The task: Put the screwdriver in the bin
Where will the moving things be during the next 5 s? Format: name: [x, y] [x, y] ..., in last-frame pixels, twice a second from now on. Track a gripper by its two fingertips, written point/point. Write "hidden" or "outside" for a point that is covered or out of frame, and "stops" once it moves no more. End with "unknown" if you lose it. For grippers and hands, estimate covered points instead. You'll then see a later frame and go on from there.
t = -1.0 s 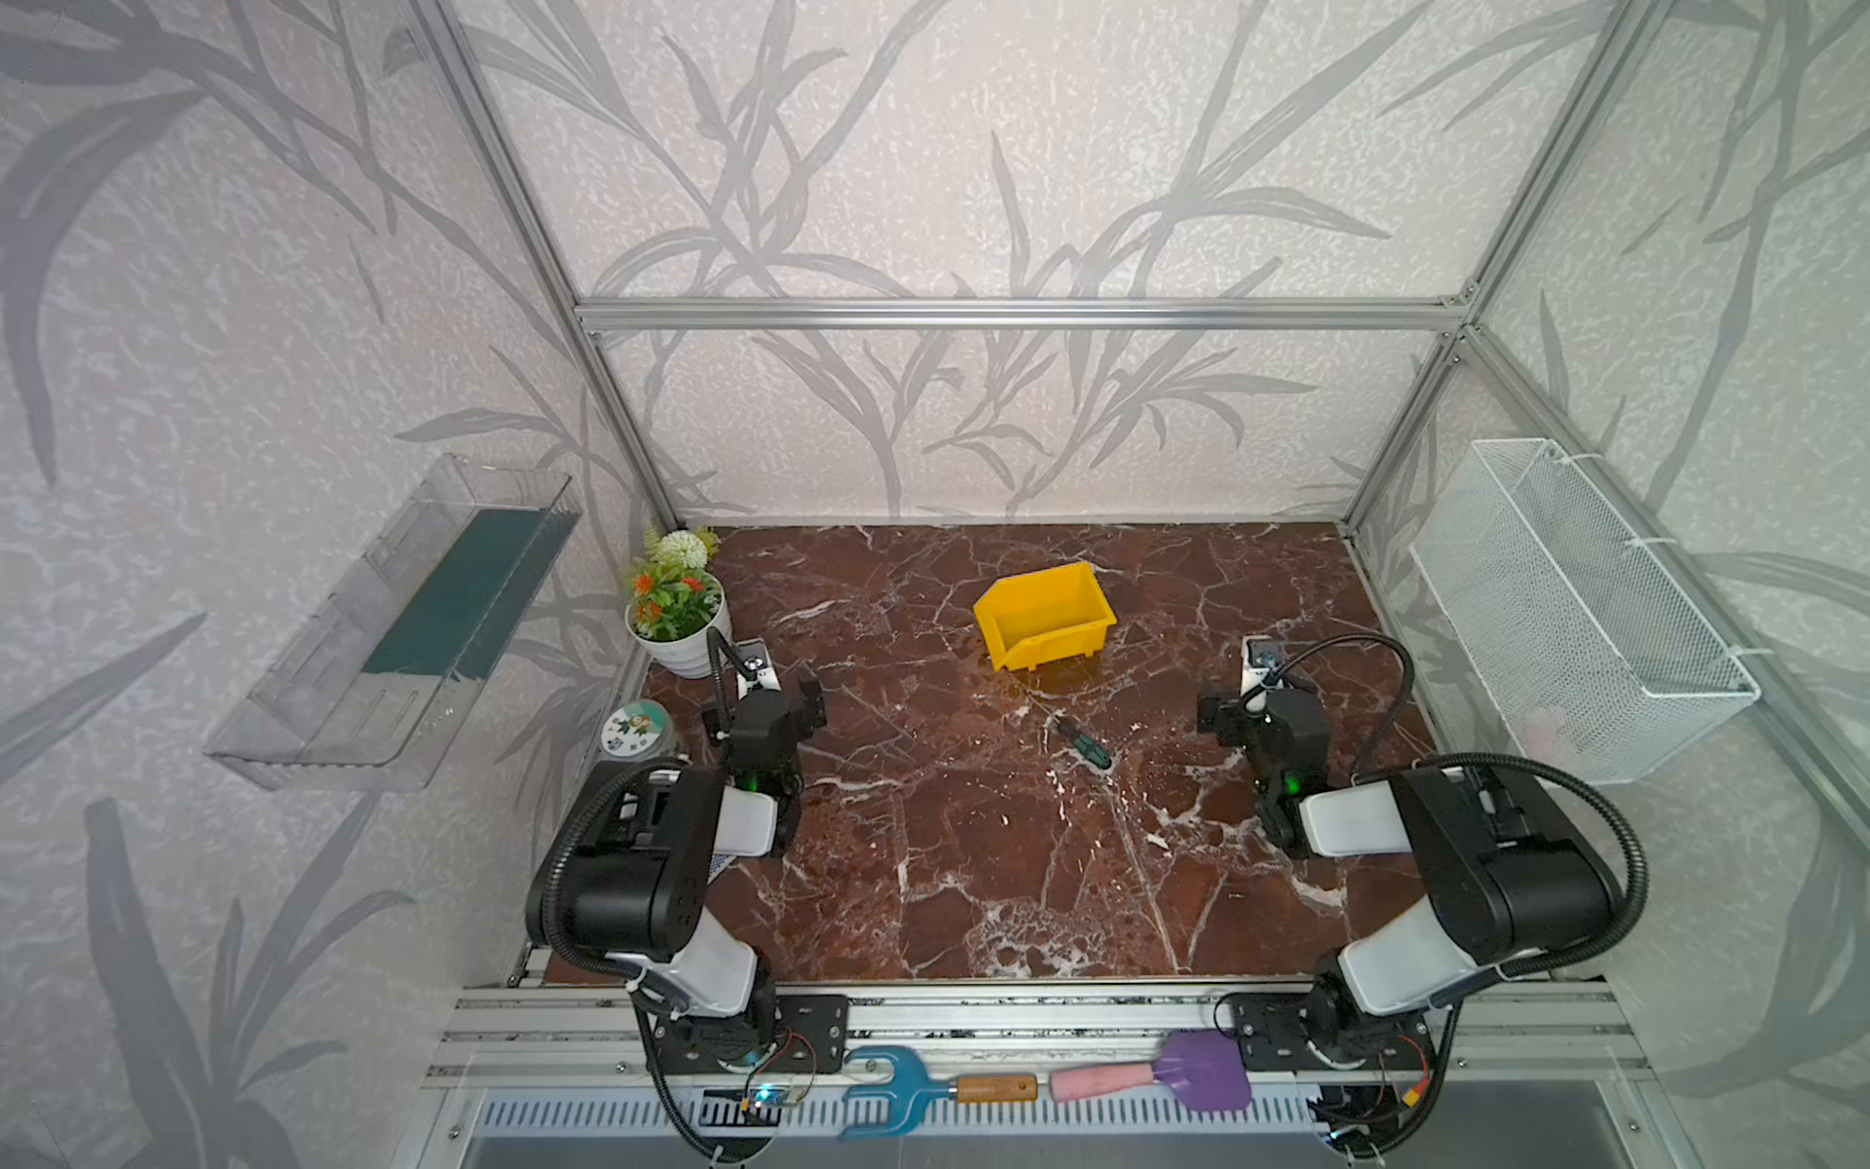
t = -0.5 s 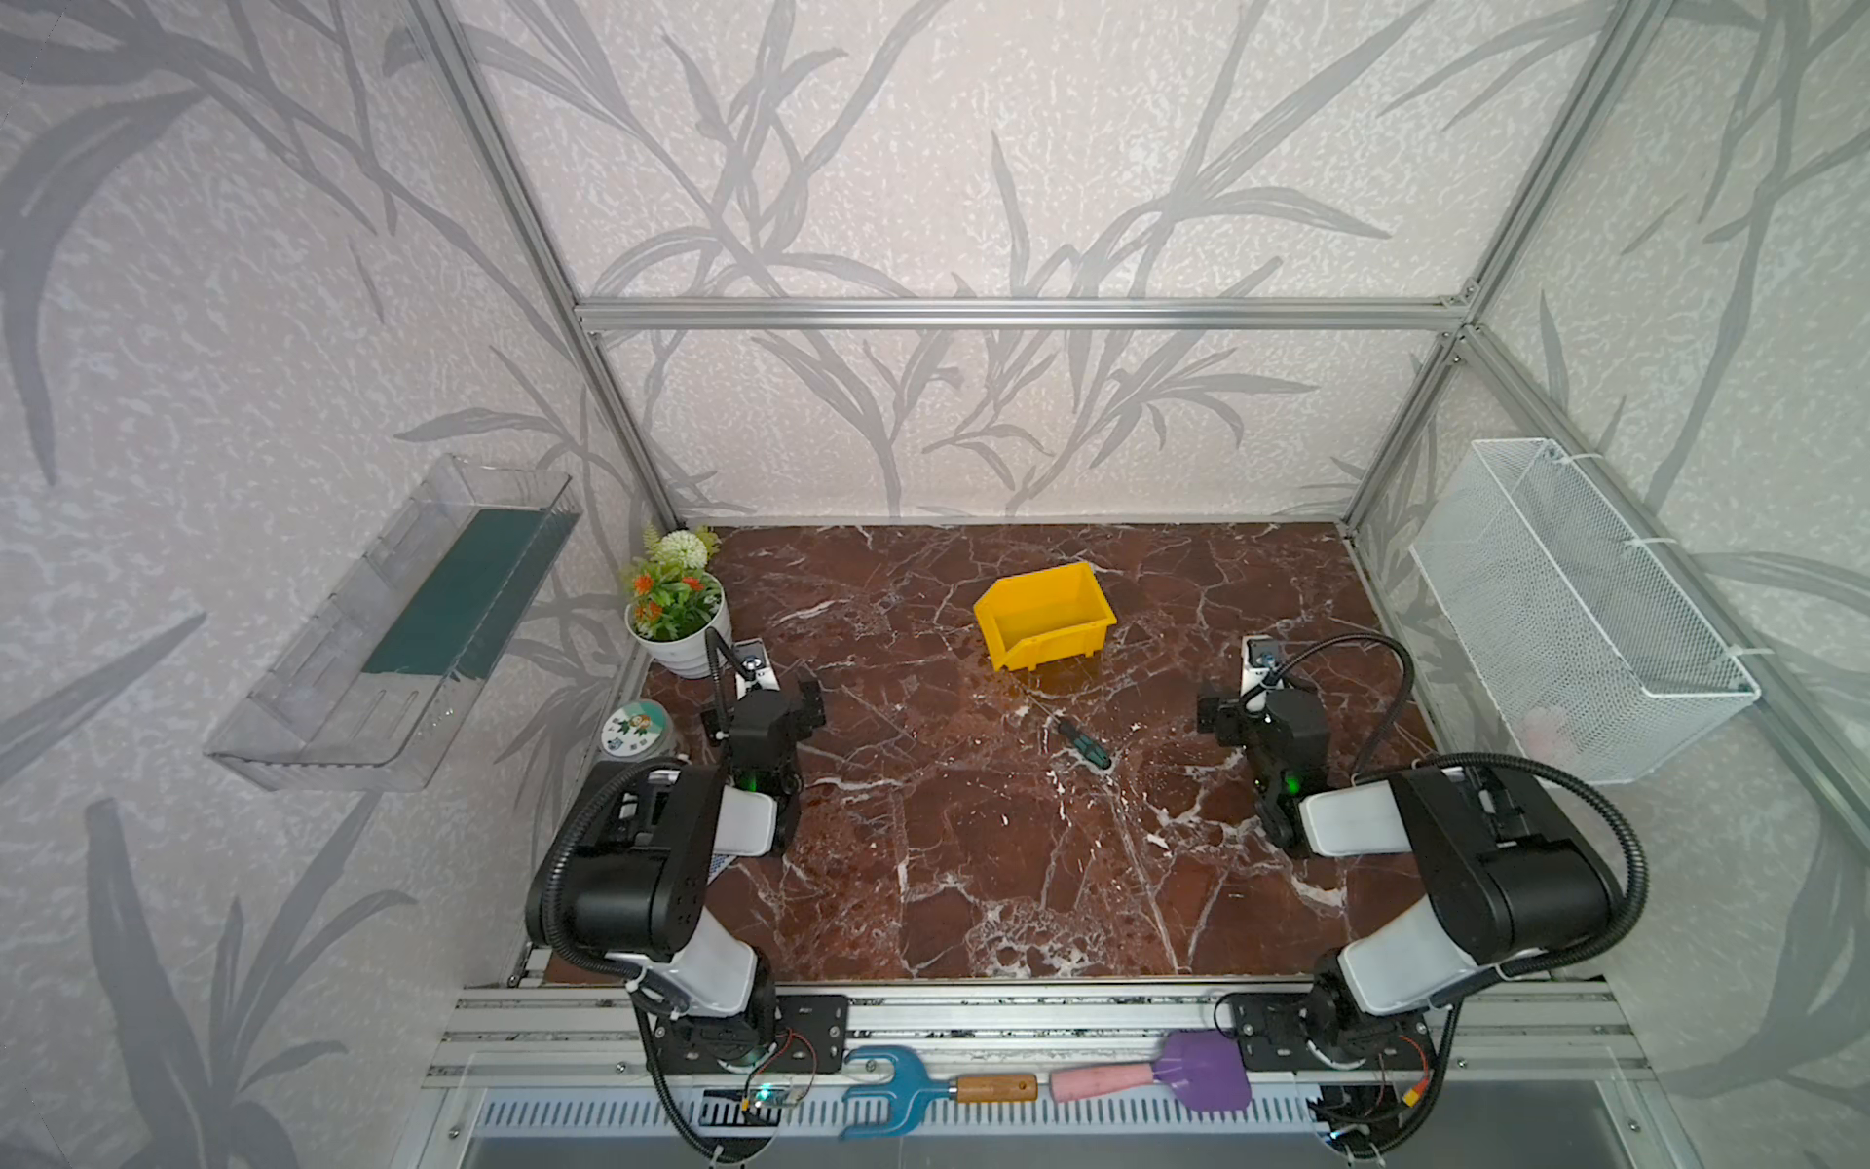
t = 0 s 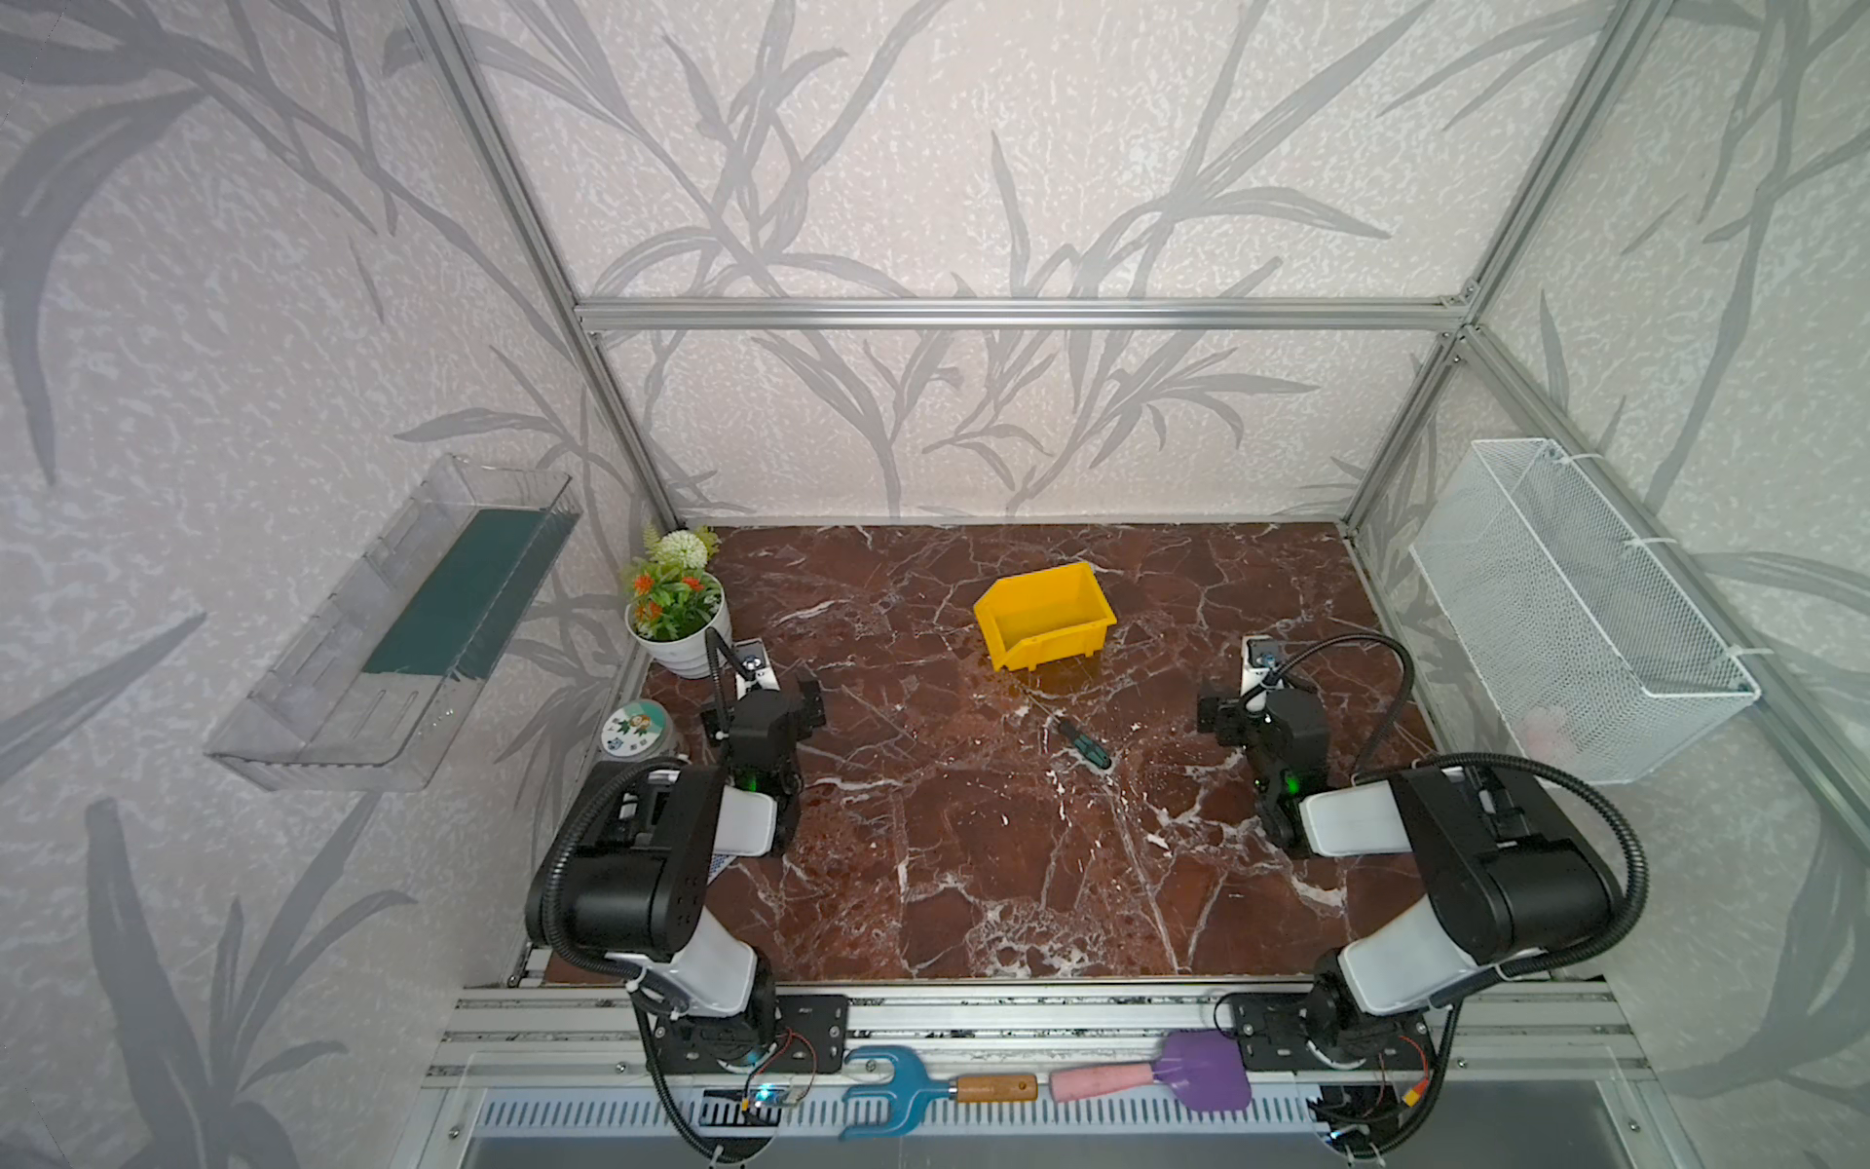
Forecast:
yellow plastic bin: [1043, 617] [1043, 617] [1043, 617] [1043, 617] [1043, 617] [1029, 617] [1004, 625] [988, 639] stops
left gripper: [713, 710]/[812, 687] [687, 696]/[789, 669] [809, 677]/[907, 677] [826, 690]/[919, 695] [836, 692]/[927, 700] [847, 683]/[936, 691] [845, 684]/[933, 693] [833, 704]/[921, 711] [855, 719]/[945, 727] [906, 722]/[990, 742] [900, 720]/[986, 736]
right gripper: [1204, 701]/[1303, 693] [1210, 687]/[1315, 678] [1176, 631]/[1262, 631] [1077, 652]/[1126, 627] [1035, 653]/[1064, 629] [1033, 644]/[1052, 630] [1025, 640]/[1043, 632] [1014, 655]/[1034, 649] [1049, 697]/[1083, 682] [1066, 751]/[1102, 731] [1069, 753]/[1091, 737]

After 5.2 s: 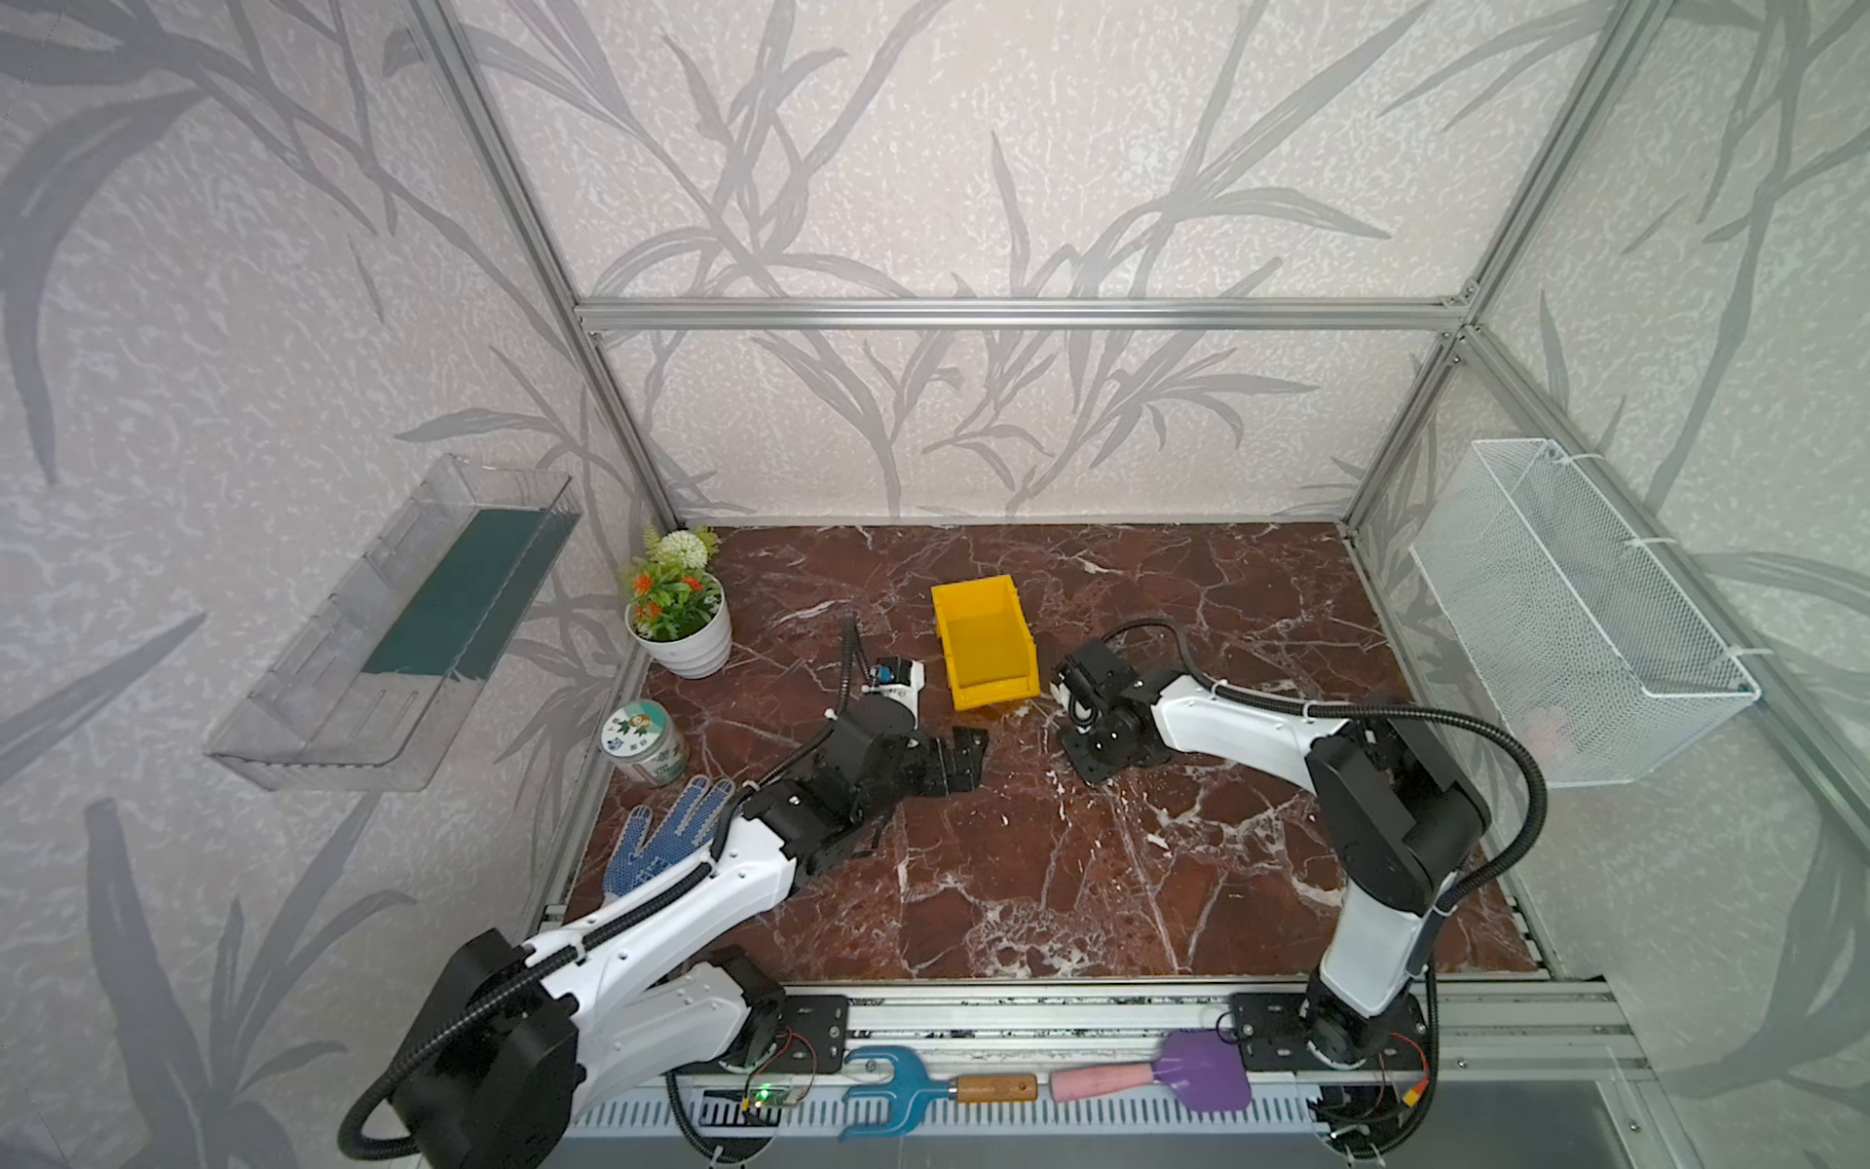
left gripper: [897, 719]/[985, 734] [892, 697]/[979, 709] [879, 669]/[945, 671] [885, 663]/[938, 669] [884, 666]/[936, 672] [882, 668]/[930, 674] [876, 660]/[919, 666] [805, 630]/[885, 627] [762, 640]/[858, 629] [738, 669]/[837, 649] [714, 697]/[815, 670]
right gripper: [1069, 754]/[1087, 739] [1100, 754]/[1114, 739] [1020, 682]/[1034, 672] [989, 673]/[1003, 661] [990, 679]/[1006, 666] [984, 684]/[1005, 668] [976, 670]/[1013, 657] [1061, 636]/[1125, 609] [1119, 644]/[1199, 618] [1155, 669]/[1243, 651] [1191, 695]/[1288, 684]

